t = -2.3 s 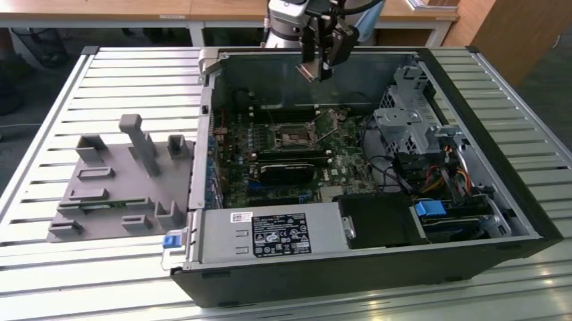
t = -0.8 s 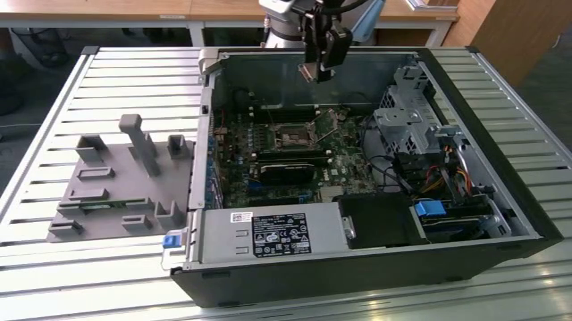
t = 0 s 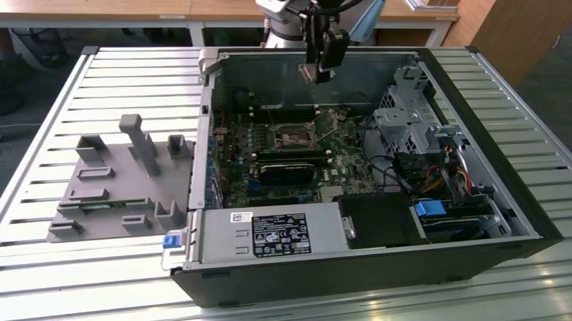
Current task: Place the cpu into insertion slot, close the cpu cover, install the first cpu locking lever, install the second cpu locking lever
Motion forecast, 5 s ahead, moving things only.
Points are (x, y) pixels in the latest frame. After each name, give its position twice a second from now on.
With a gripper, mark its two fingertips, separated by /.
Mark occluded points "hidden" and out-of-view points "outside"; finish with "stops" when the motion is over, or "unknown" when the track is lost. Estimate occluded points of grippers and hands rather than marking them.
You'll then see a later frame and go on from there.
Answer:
square silver CPU: (316, 71) (316, 73) (316, 74) (316, 76) (316, 77) (316, 78) (316, 79) (316, 81) (316, 82) stops
gripper: (322, 83)/(314, 67) (322, 84)/(314, 68) (322, 86)/(314, 69) (322, 87)/(314, 71) (322, 88)/(314, 72) (322, 89)/(314, 73) (321, 90)/(314, 74) (321, 92)/(314, 75) (320, 93)/(314, 76) stops

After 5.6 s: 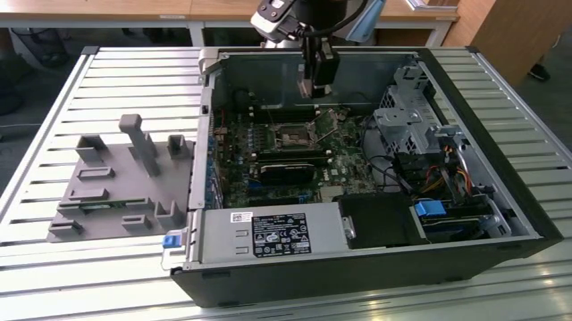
square silver CPU: (315, 87) (314, 89) (312, 90) (311, 91) (310, 92) (310, 93) stops
gripper: (317, 99)/(312, 82) (317, 101)/(311, 84) (315, 102)/(309, 85) (313, 103)/(308, 86) (312, 104)/(307, 87) (311, 105)/(306, 88) stops

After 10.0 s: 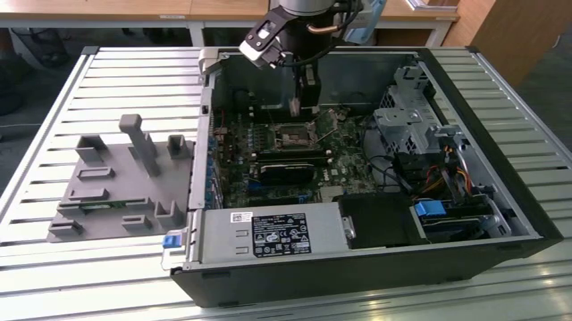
square silver CPU: (304, 106) (303, 109) (302, 111) (301, 113) (300, 115) (300, 117) (299, 119) (299, 120) (299, 123) (298, 125) (298, 128)
gripper: (305, 118)/(302, 102) (305, 121)/(302, 104) (303, 123)/(300, 106) (302, 126)/(299, 110) (302, 127)/(299, 110) (301, 128)/(298, 112) (301, 130)/(297, 114) (300, 131)/(297, 115) (299, 133)/(296, 117) (297, 136)/(294, 120) (297, 138)/(294, 122)

